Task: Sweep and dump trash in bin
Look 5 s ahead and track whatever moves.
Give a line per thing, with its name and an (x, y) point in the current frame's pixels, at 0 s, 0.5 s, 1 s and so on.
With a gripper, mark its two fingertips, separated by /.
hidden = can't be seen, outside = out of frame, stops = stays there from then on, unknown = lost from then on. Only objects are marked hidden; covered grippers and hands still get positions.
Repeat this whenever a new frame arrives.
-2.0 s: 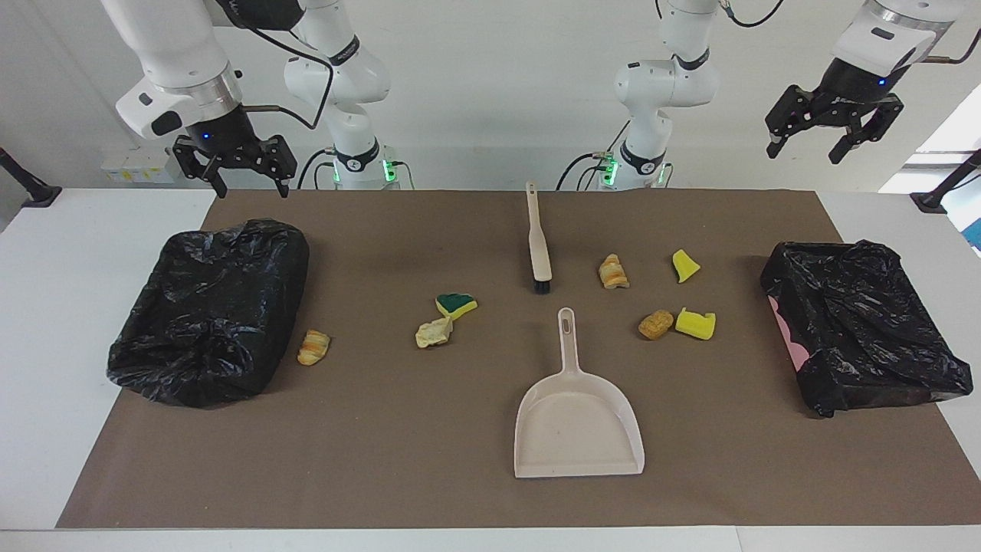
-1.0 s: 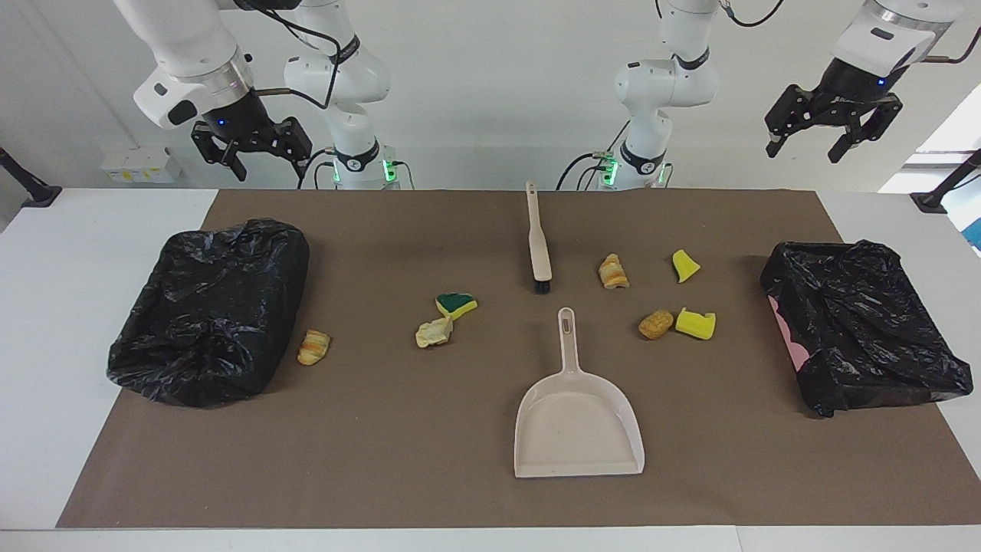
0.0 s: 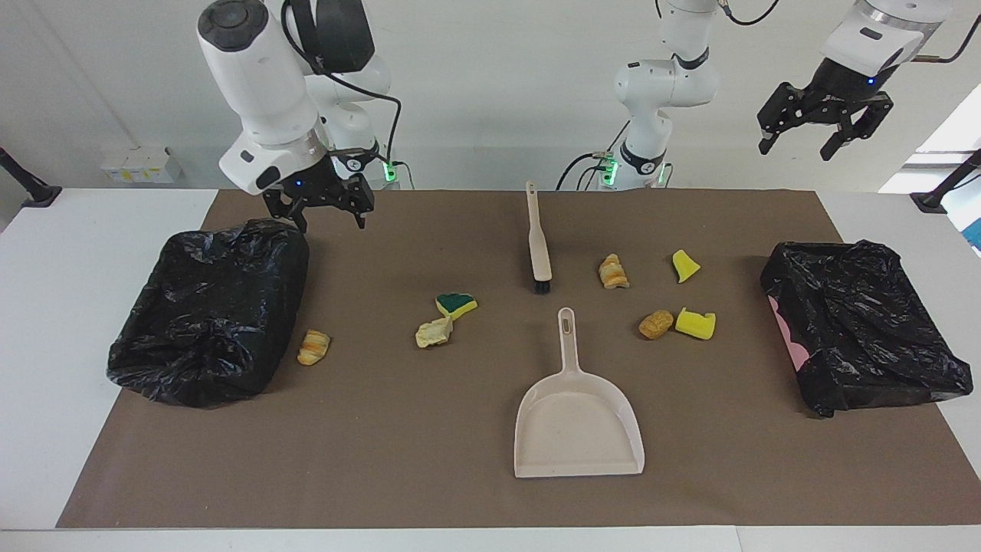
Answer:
beige dustpan: (578, 417) (578, 417) (578, 417) (578, 417) (578, 417) (576, 417) (561, 420) (543, 432) (553, 398) (561, 346) (542, 309)
beige hand brush: (538, 242) (538, 242) (538, 242) hidden hidden hidden hidden (577, 245) (674, 256) (707, 243) (703, 231)
robot's left gripper: (767, 149)/(824, 154) (726, 147)/(781, 155) (618, 167)/(664, 174) (553, 177)/(593, 184) (520, 201)/(556, 204) (524, 212)/(549, 213) (534, 212)/(544, 213) (583, 210)/(594, 210) (652, 216)/(662, 213) (680, 204)/(689, 200) (674, 196)/(682, 190)
robot's right gripper: (307, 229)/(360, 225) (398, 282)/(447, 281) (484, 308)/(532, 311) (525, 339)/(571, 341) (536, 339)/(575, 340) (542, 340)/(575, 340) (549, 345)/(565, 345) (524, 351)/(541, 352) (517, 323)/(533, 319) (499, 291)/(511, 281) (475, 286)/(479, 272)

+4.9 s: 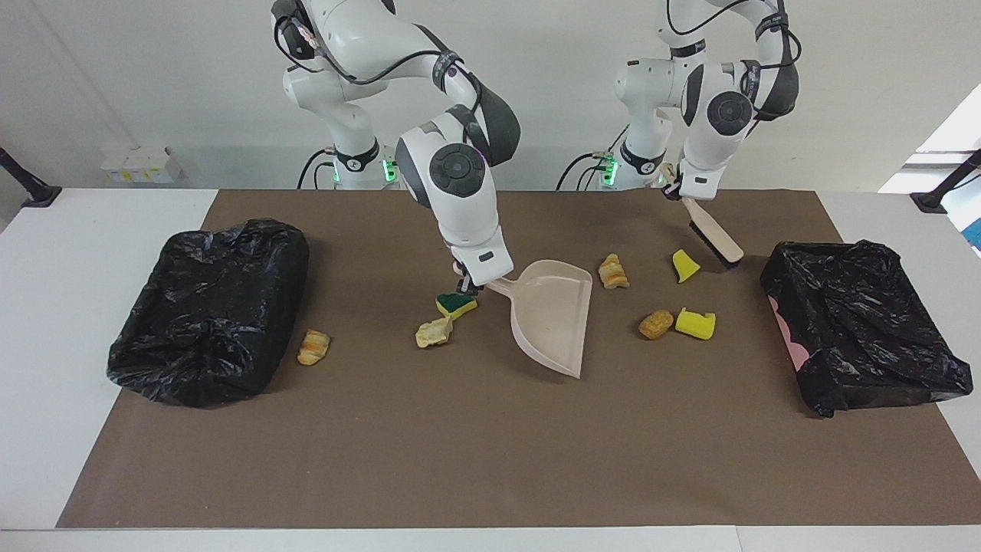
beige dustpan: (544, 311) (533, 299) stops
beige hand brush: (710, 230) (675, 235) (640, 241) (606, 250) (572, 259) (574, 260) (664, 285) (746, 301) (728, 307) (651, 297) (592, 280)
striped bread piece: (613, 271) (613, 271) (602, 273) (570, 278) (538, 284) (530, 284) (532, 284) (537, 284) (539, 284) (539, 283) (529, 278)
yellow sponge wedge: (685, 265) (666, 269) (640, 275) (600, 286) (560, 296) (538, 303) (538, 306) (541, 307) (544, 307) (543, 306) (526, 298)
brown bread roll: (656, 324) (656, 324) (656, 324) (656, 324) (656, 324) (656, 324) (656, 324) (656, 324) (656, 324) (600, 316) (551, 305)
yellow sponge chunk: (696, 324) (696, 324) (696, 324) (696, 324) (696, 324) (696, 324) (696, 324) (696, 324) (696, 324) (620, 306) (565, 287)
robot's left gripper: (676, 196)/(685, 191) (643, 201)/(651, 196) (620, 206)/(629, 202) (592, 217)/(600, 214) (553, 223)/(563, 222) (553, 220)/(563, 220) (641, 245)/(653, 244) (731, 259)/(743, 259) (719, 266)/(730, 267) (650, 258)/(661, 261) (593, 241)/(603, 244)
robot's right gripper: (478, 287)/(483, 274) (468, 286)/(469, 273) (463, 283)/(464, 271) (463, 284)/(464, 272) (459, 284)/(461, 272) (460, 284)/(462, 271) (461, 283)/(463, 271) (467, 280)/(470, 268) stops

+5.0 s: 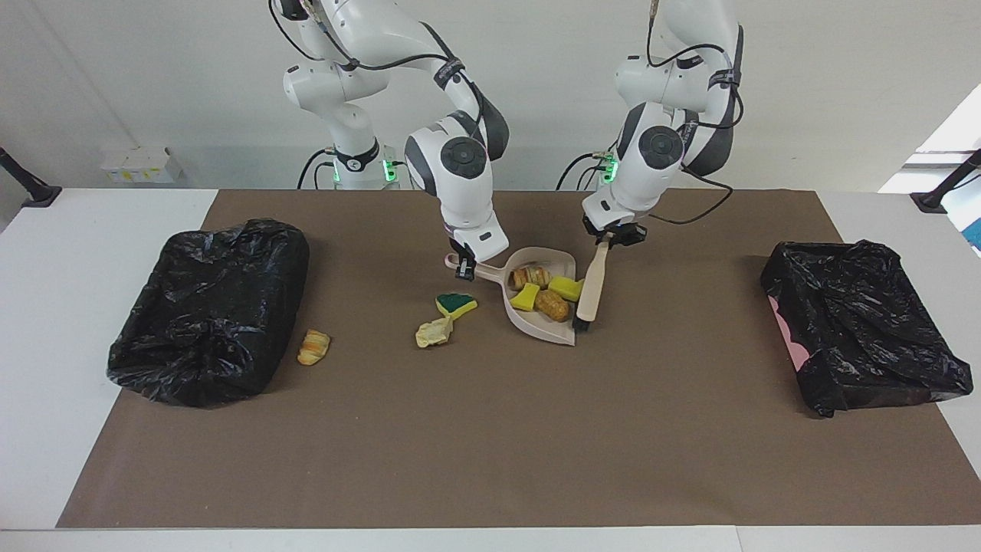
beige dustpan: (533, 291) (533, 291) (526, 290) (494, 283) (463, 276) (412, 272) (285, 280) (243, 282) (197, 273) (172, 257) (177, 249)
beige hand brush: (593, 281) (576, 272) (584, 271) (579, 256) (573, 241) (561, 227) (547, 217) stops
striped bread piece: (529, 278) (524, 279) (517, 278) (485, 272) (452, 266) (405, 263) (280, 271) (239, 270) (191, 259) (196, 247) (239, 250)
yellow sponge wedge: (526, 297) (523, 299) (516, 298) (484, 293) (452, 289) (402, 286) (271, 292) (228, 292) (179, 284) (168, 268) (191, 266)
brown bread roll: (552, 305) (545, 309) (539, 308) (509, 302) (478, 295) (429, 291) (299, 300) (256, 301) (210, 293) (197, 279) (218, 277)
yellow sponge chunk: (566, 287) (555, 287) (552, 288) (523, 280) (494, 272) (448, 266) (326, 276) (285, 280) (239, 276) (233, 277) (246, 273)
robot's left gripper: (596, 242)/(606, 245) (574, 236)/(585, 238) (578, 236)/(589, 236) (576, 233)/(587, 232) (567, 209)/(576, 208) (542, 196)/(552, 195) (530, 190)/(539, 189) (530, 191)/(540, 190) (528, 194)/(546, 192) (531, 221)/(568, 220) (586, 228)/(631, 231)
robot's right gripper: (469, 278)/(472, 266) (468, 278)/(471, 266) (463, 282)/(465, 270) (449, 284)/(451, 272) (412, 279)/(413, 265) (324, 280)/(326, 266) (196, 279)/(202, 265) (116, 262)/(124, 247) (57, 233)/(67, 218) (86, 220)/(95, 206) (49, 189)/(60, 175)

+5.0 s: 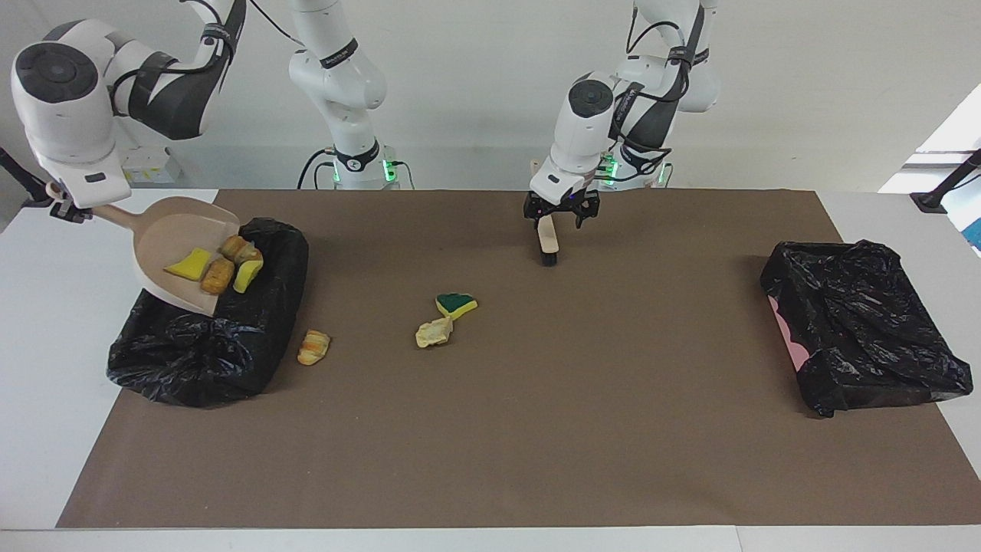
beige dustpan: (178, 250) (161, 233) (186, 233) (210, 238) (305, 279) (342, 308) (397, 357) (533, 381) (558, 381) stops
yellow sponge wedge: (190, 265) (215, 272) (232, 295) stops
robot's left gripper: (582, 229)/(627, 232) (620, 227)/(668, 231) (673, 219)/(727, 224) (757, 178)/(817, 186) (772, 176)/(832, 182) (775, 170)/(836, 176) (773, 170)/(833, 176) (774, 170)/(834, 176) (774, 169)/(834, 175) (768, 167)/(828, 173) (761, 169)/(820, 174)
robot's right gripper: (50, 191)/(61, 176) (79, 198)/(88, 184) (90, 193)/(101, 179) (124, 202)/(134, 188) (224, 231)/(237, 219) (313, 278)/(328, 268) (430, 312)/(445, 306) (524, 313)/(539, 310) (540, 310)/(564, 309) (511, 285)/(553, 285) (522, 237)/(562, 236)

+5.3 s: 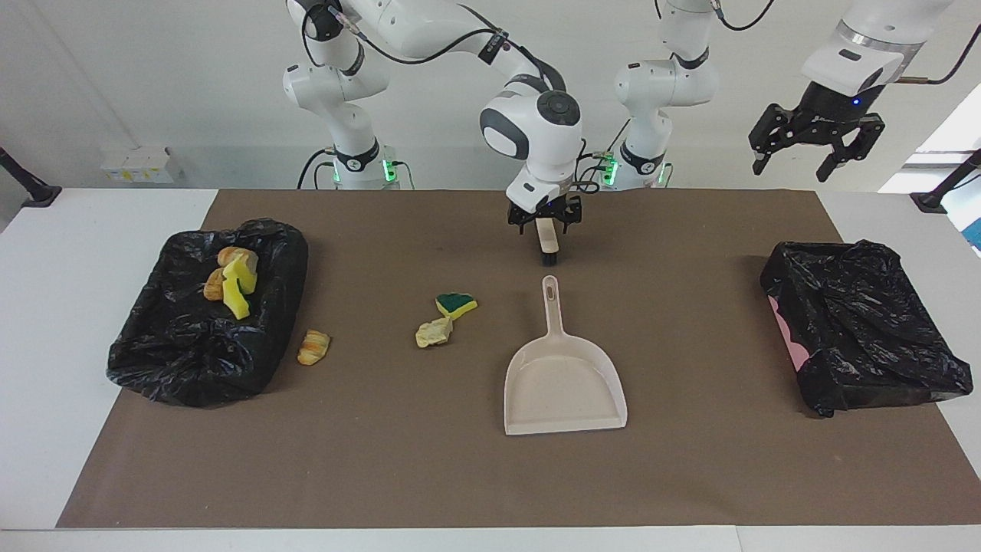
beige dustpan: (564, 379) (564, 379) (564, 379) (564, 379) (564, 379) (565, 379) (566, 379) (567, 369) (570, 349) (570, 332) (571, 320)
beige hand brush: (544, 218) (544, 218) (542, 218) (533, 219) (501, 227) (448, 244) (403, 263) (358, 286) (314, 313) (363, 313) (426, 307)
golden croissant piece: (313, 347) (313, 347) (313, 347) (313, 347) (313, 347) (313, 347) (313, 347) (313, 347) (321, 348) (371, 343) (438, 339)
pale crumpled scrap: (434, 331) (434, 331) (434, 331) (434, 331) (434, 331) (434, 331) (434, 331) (434, 331) (434, 331) (435, 331) (465, 327)
robot's left gripper: (744, 180)/(804, 187) (665, 241)/(719, 250) (575, 280)/(622, 287) (541, 305)/(584, 307) (539, 313)/(580, 314) (546, 316)/(572, 316) (555, 319)/(569, 320) (592, 307)/(606, 313) (615, 297)/(623, 308) (629, 295)/(635, 307) (623, 285)/(629, 296)
robot's right gripper: (523, 215)/(561, 214) (523, 198)/(553, 196) (527, 199)/(544, 199) (530, 196)/(540, 195) (502, 199)/(512, 201) (451, 213)/(462, 216) (363, 249)/(374, 252) (307, 266)/(319, 269) (323, 282)/(334, 285) (382, 278)/(394, 279) (454, 280)/(465, 280)

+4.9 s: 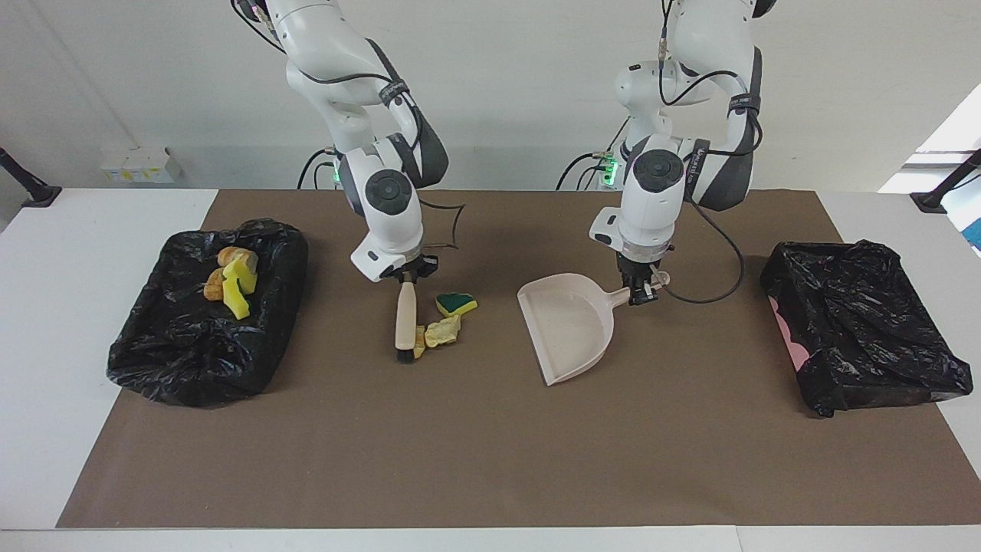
beige dustpan: (572, 322) (569, 313) (569, 313) (569, 313) (569, 313) (570, 314) (583, 324) (672, 345) (700, 347) (850, 315) (915, 285)
beige hand brush: (406, 310) (498, 296) (524, 281) (479, 290) (497, 259) (518, 240) (522, 235) (537, 224) stops
golden croissant piece: (417, 340) (516, 332) (540, 322) (553, 316) (553, 316) (555, 317) (569, 329) (660, 351) (689, 354) (840, 327) (917, 302)
green and yellow sponge: (455, 305) (524, 296) (551, 287) (561, 287) (561, 287) (562, 288) (575, 299) (647, 321) (671, 324) (800, 302) (869, 281)
pale crumpled scrap: (443, 330) (546, 316) (579, 308) (581, 308) (581, 308) (582, 309) (598, 320) (685, 334) (712, 334) (845, 300) (913, 273)
robot's left gripper: (624, 286)/(630, 297) (623, 284)/(629, 295) (623, 284)/(629, 295) (623, 285)/(629, 296) (623, 286)/(628, 297) (624, 286)/(630, 297) (644, 294)/(651, 305) (716, 300)/(727, 310) (806, 273)/(822, 280) (889, 233)/(908, 236) (938, 203)/(958, 205)
robot's right gripper: (437, 282)/(448, 282) (506, 260)/(516, 259) (517, 250)/(528, 248) (471, 259)/(482, 258) (494, 227)/(504, 227) (509, 213)/(519, 213) (517, 210)/(527, 210) (530, 202)/(539, 202) (532, 201)/(541, 200) (531, 206)/(546, 205) (515, 210)/(554, 212)

